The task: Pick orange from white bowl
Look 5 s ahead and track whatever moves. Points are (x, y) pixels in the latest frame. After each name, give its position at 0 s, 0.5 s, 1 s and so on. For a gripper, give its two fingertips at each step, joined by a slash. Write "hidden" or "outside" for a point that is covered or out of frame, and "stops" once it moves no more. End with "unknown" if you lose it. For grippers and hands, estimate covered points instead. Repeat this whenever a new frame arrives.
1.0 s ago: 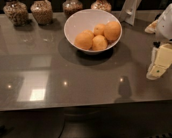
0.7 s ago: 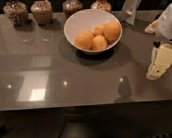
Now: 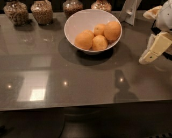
robot gripper with cream fingers: (141, 62)/(145, 15) (129, 47)/(135, 5) (112, 36)/(120, 1) (111, 38)/(120, 3) (111, 39)/(119, 7) (110, 39)/(118, 12) (109, 39)/(117, 15) (109, 40)/(115, 19) (108, 42)/(114, 21) (108, 40)/(115, 23) (108, 40)/(114, 22)

